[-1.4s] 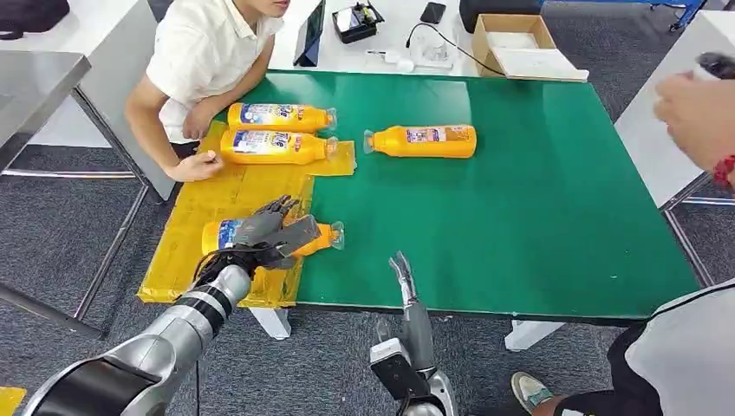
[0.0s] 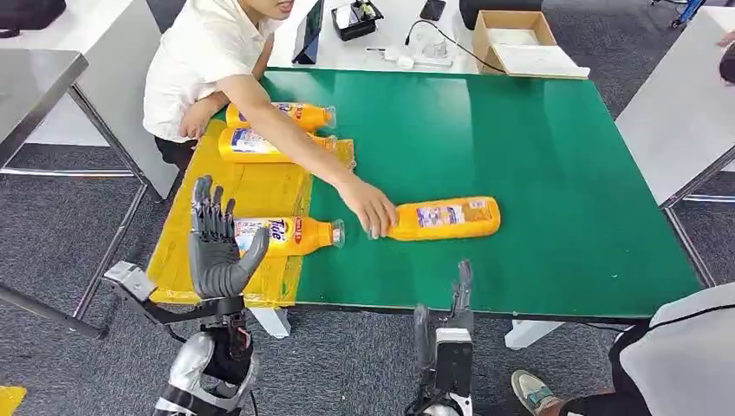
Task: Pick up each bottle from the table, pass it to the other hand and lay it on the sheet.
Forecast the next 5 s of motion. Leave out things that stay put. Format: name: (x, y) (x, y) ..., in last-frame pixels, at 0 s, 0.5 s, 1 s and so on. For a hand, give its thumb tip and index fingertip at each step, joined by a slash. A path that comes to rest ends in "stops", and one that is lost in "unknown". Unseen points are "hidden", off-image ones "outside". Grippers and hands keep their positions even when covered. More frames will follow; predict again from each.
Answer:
orange detergent bottle: (438, 219) (429, 233) (424, 239) (423, 238) (424, 237) (428, 230) (423, 227) (387, 240) (324, 249) (312, 252) (299, 252)
orange detergent bottle: (270, 236) (267, 234) (269, 197) (273, 173) stops
white cup with black lid: (730, 67) (699, 81) (676, 92) (660, 100) (644, 108) (643, 107) (679, 86) hidden hidden hidden hidden
left robot hand: (264, 230)/(232, 199) (246, 236)/(221, 203) (253, 236)/(237, 208) (271, 237)/(259, 212) (283, 241)/(275, 216) (298, 242)/(294, 218) (312, 257)/(302, 226) (323, 282)/(294, 240) (335, 292)/(308, 253) (324, 277)/(299, 246) (327, 272)/(287, 241)
right robot hand: (420, 307)/(464, 262) (442, 287)/(478, 226) (443, 270)/(468, 207) (441, 262)/(461, 207) (444, 261)/(465, 213) (452, 257)/(471, 218) (443, 267)/(460, 226) (395, 285)/(416, 243) (342, 298)/(357, 244) (326, 303)/(341, 248) (312, 310)/(330, 254)
seated person's left hand (as seen in image): (389, 208)/(396, 223) (331, 212)/(339, 238) (309, 179)/(317, 206) (293, 170)/(300, 193) (265, 194)/(269, 212) (252, 212)/(253, 226) (257, 216)/(255, 229) (250, 219)/(247, 231) (237, 231)/(233, 242) (216, 190)/(212, 201) (218, 192)/(214, 203)
seated person's right hand (as seen in image): (184, 118)/(181, 132) outside outside outside outside (193, 126)/(193, 141) (193, 127)/(193, 142) (191, 126)/(192, 140) (189, 124)/(189, 139) (179, 122)/(183, 134) (183, 122)/(184, 134)
bystander's hand with red bracelet: (733, 55)/(718, 43) (697, 88)/(668, 66) (673, 107)/(637, 84) (656, 112)/(624, 93) (639, 114)/(615, 99) (638, 108)/(615, 105) (682, 78)/(648, 87) outside outside outside outside

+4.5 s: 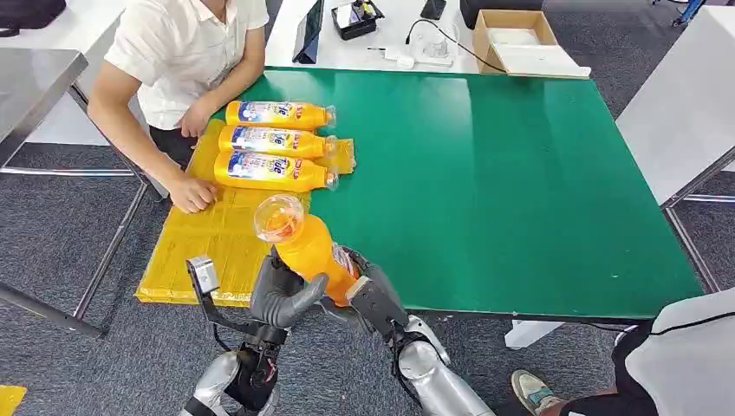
orange detergent bottle: (312, 252) (299, 252) (300, 251) (291, 254) (268, 238) (241, 200) (238, 214) (247, 232) (249, 233) stops
white cup with black lid: hidden hidden hidden hidden hidden (701, 184) (627, 203) (629, 221) (684, 178) hidden hidden
left robot hand: (324, 277)/(299, 246) (327, 272)/(287, 241) (326, 271)/(285, 240) (305, 269)/(271, 238) (279, 250)/(242, 223) (269, 218)/(215, 191) (262, 238)/(253, 183) (276, 253)/(272, 205) (282, 256)/(278, 203) (287, 260)/(288, 203) (282, 252)/(270, 194)
right robot hand: (326, 303)/(341, 248) (312, 310)/(330, 254) (309, 312)/(330, 253) (309, 319)/(326, 244) (318, 311)/(331, 241) (340, 303)/(338, 239) (333, 306)/(326, 239) (323, 310)/(310, 242) (318, 313)/(305, 245) (315, 315)/(301, 249) (298, 333)/(309, 249)
seated person's right hand (as seen in image): (179, 122)/(183, 134) (183, 122)/(184, 134) (184, 122)/(185, 135) (184, 122)/(184, 136) (182, 116)/(182, 129) (176, 100)/(173, 111) (207, 15)/(215, 3) (202, 14)/(216, 5) (207, 14)/(226, 3) (210, 15)/(234, 2) (200, 12)/(219, 1)
bystander's hand with red bracelet: outside outside outside outside outside (689, 136)/(652, 145) (614, 159)/(578, 165) (603, 172)/(567, 180) (667, 142)/(629, 154) (733, 109)/(711, 126) outside

